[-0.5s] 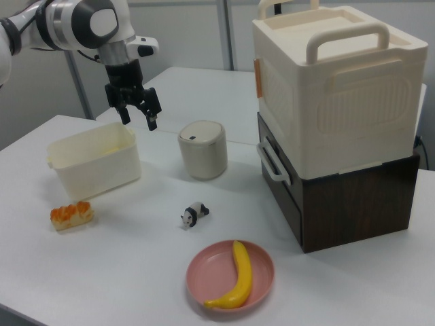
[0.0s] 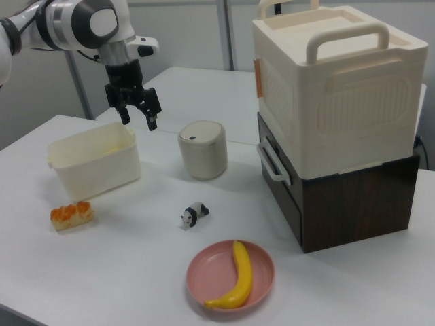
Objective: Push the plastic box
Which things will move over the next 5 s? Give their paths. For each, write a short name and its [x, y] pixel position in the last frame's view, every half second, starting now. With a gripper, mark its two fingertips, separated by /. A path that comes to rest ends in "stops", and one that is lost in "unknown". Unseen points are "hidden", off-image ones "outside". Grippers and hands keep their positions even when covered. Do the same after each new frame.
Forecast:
cream plastic box: [95, 160] [95, 160] [95, 160] [95, 160] [95, 160] [95, 160] [95, 160] [95, 160] [93, 157] [90, 152] [90, 152]
gripper: [153, 130]/[129, 124] [153, 130]/[129, 124] [154, 130]/[129, 125] [153, 132]/[129, 127] [153, 133]/[128, 128] [139, 142]/[106, 146] [130, 156]/[98, 163] [120, 166]/[90, 174] [117, 163]/[88, 173] [113, 156]/[86, 166] [123, 144]/[94, 152]

